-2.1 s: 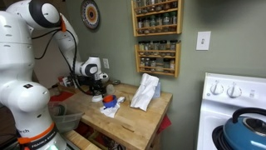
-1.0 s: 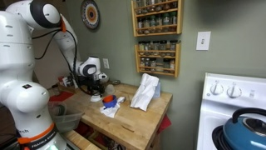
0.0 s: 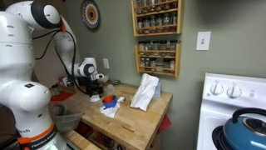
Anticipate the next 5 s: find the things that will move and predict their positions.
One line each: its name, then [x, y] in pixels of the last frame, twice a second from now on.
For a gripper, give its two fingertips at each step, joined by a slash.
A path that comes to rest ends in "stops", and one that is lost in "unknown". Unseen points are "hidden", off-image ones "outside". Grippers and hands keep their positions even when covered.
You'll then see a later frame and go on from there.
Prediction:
white plastic lid: [95, 98] [95, 97] [96, 94] [96, 86] stops
gripper: [100, 98]/[92, 97] [100, 97]/[92, 97] [101, 95]/[93, 95] [101, 86]/[92, 87] [100, 83]/[91, 84] [101, 84]/[93, 85] stops

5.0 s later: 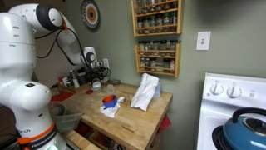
gripper: [101, 84]/[93, 86] [101, 84]/[93, 86] [102, 83]/[93, 86] [102, 83]/[93, 85] [101, 83]/[92, 85] [99, 84]/[90, 86] [97, 84]/[88, 86] [96, 85]/[87, 86] [94, 85]/[88, 86] [95, 84]/[85, 86] [95, 83]/[85, 85]

